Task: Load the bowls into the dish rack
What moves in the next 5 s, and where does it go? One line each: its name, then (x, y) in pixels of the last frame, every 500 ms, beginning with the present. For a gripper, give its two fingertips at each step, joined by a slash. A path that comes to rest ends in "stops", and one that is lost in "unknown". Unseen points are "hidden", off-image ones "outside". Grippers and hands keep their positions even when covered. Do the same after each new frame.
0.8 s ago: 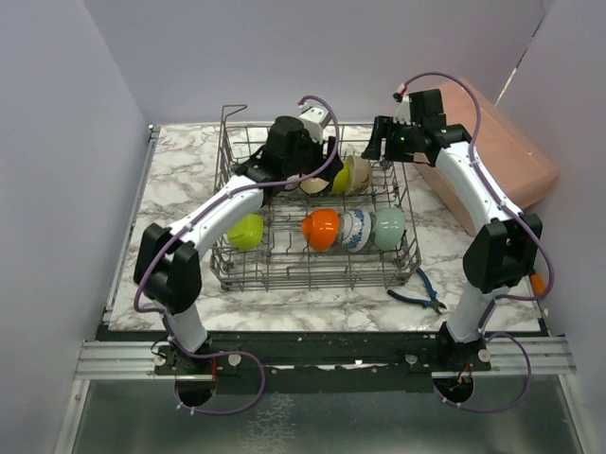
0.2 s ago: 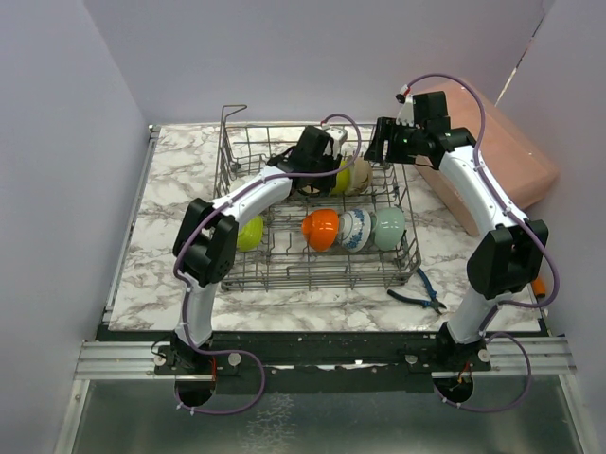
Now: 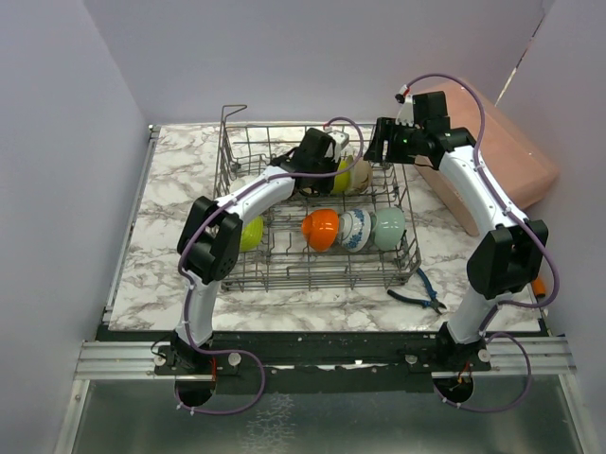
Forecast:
dark blue bowl with cream interior: (314, 178) (314, 178) (312, 177) (310, 175) (309, 174) (307, 174) (307, 174) stops
robot's left gripper: (328, 185)/(331, 186) (330, 183)/(330, 183) (323, 178)/(324, 179) (316, 175)/(316, 175) (315, 174)/(315, 174) (307, 175)/(308, 175) (306, 175)/(306, 175) (300, 174)/(307, 174) (289, 154)/(303, 154) (281, 144)/(297, 145) (266, 141)/(287, 141)
robot's right gripper: (365, 158)/(384, 159) (359, 159)/(377, 160) (353, 159)/(368, 161) (339, 162)/(353, 165) (330, 171)/(342, 174) (315, 165)/(329, 166) (308, 168)/(322, 170) (305, 169)/(316, 171) (305, 169)/(314, 172) (302, 178)/(311, 181) (298, 176)/(313, 177)

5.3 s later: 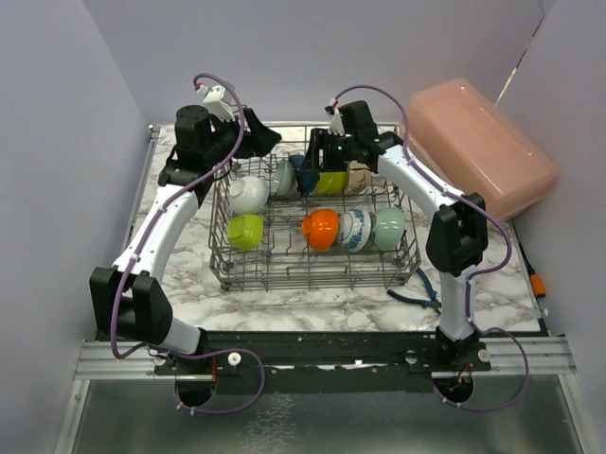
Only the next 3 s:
robot's left gripper: (256, 135)/(279, 135) (220, 125)/(246, 122) (171, 166)/(198, 153) (157, 202)/(182, 184) (167, 211)/(196, 198) (170, 214)/(200, 202) (179, 217)/(209, 207)
robot's right gripper: (300, 170)/(317, 170) (323, 147)/(342, 149) (407, 148)/(434, 159) (433, 210)/(460, 226) (440, 206)/(469, 222) (440, 207)/(470, 220) (428, 206)/(459, 213)

